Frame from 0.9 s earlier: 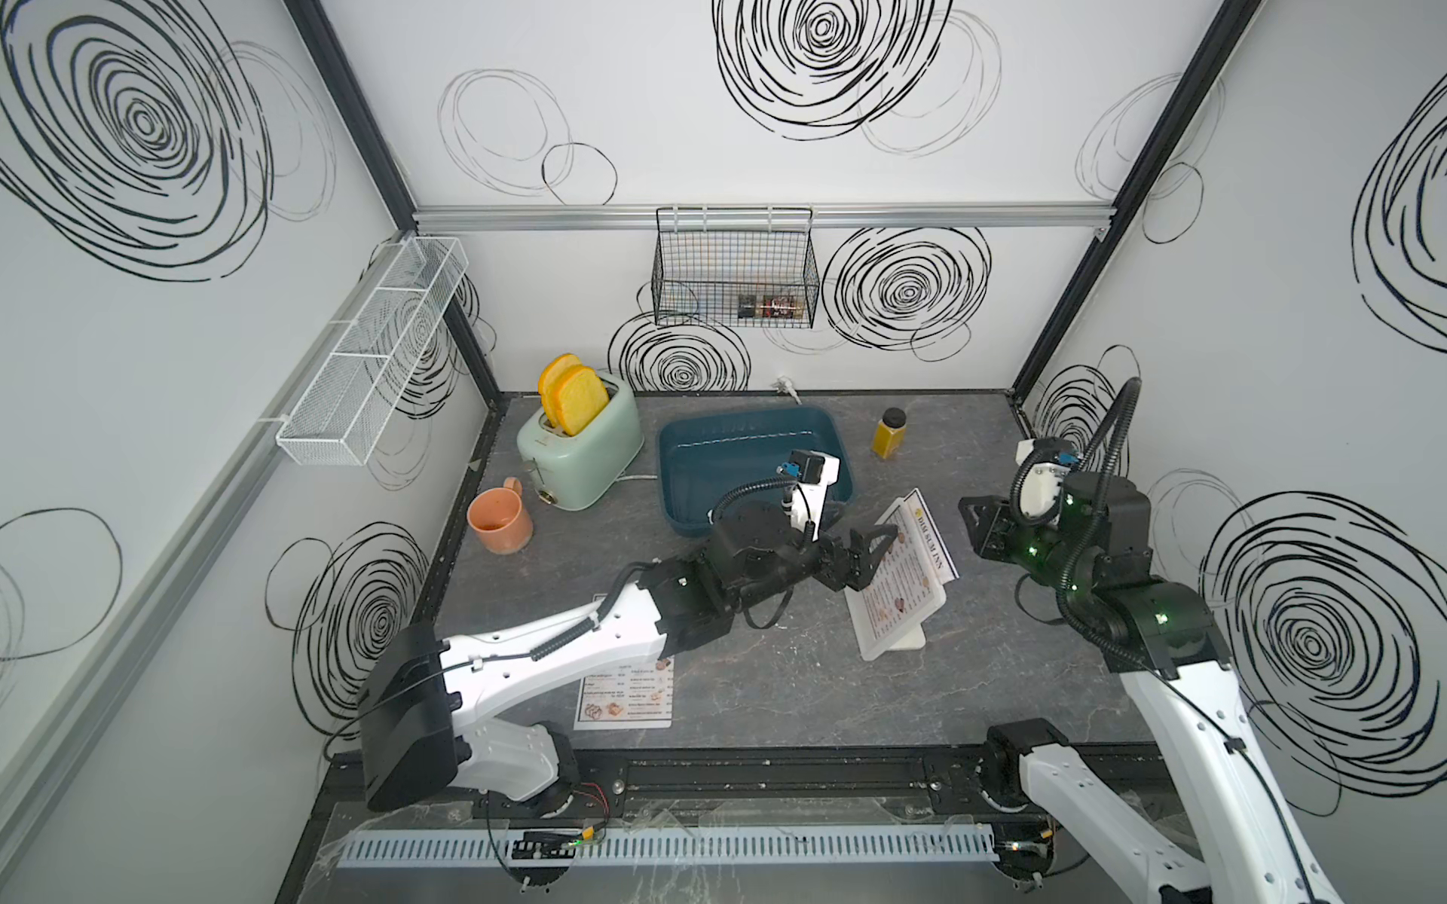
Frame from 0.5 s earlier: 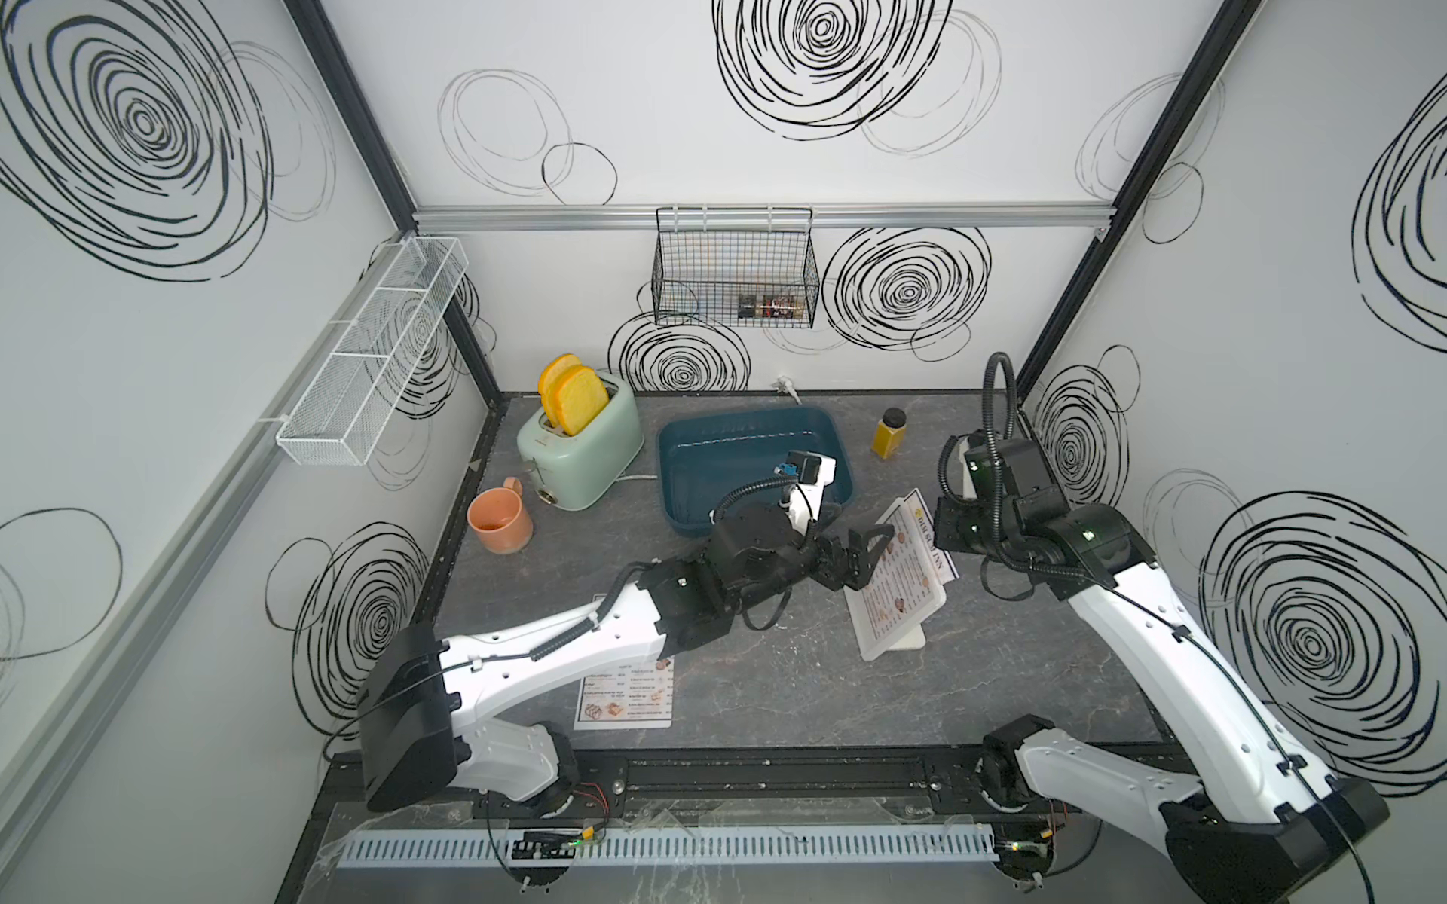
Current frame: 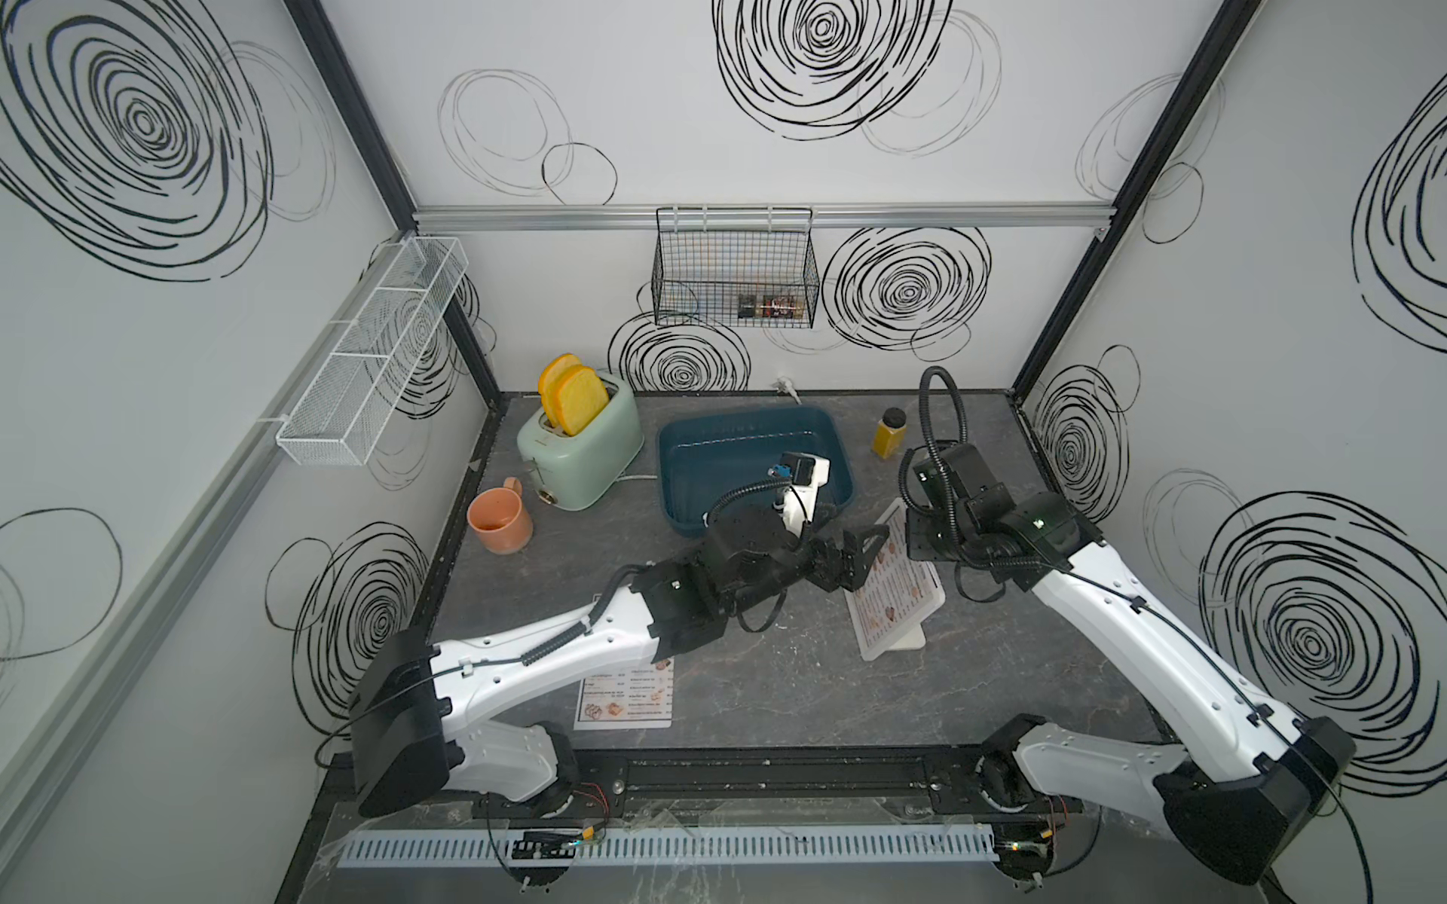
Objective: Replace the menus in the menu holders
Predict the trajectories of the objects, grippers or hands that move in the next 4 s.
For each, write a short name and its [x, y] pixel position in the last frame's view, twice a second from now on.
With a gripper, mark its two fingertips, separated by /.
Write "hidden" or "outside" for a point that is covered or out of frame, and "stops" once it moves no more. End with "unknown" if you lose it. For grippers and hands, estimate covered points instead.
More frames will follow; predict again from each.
menu holder with printed menu: [898, 576] [892, 578] [898, 573] [855, 593] [786, 612] [773, 594] stops
robot's left gripper: [835, 508]/[886, 530] [827, 508]/[879, 529] [806, 501]/[856, 519] [754, 491]/[802, 501] [646, 493]/[694, 482] [605, 530]/[653, 512] [557, 536]/[613, 517] [545, 539]/[602, 532] [560, 524]/[615, 522]
robot's right gripper: [918, 529]/[932, 530] [919, 552]/[961, 556] [922, 578]/[937, 582] [902, 589]/[907, 589] [814, 605]/[817, 600] [799, 580]/[801, 572] [865, 517]/[907, 479] [945, 532]/[1000, 543] [925, 521]/[976, 522]

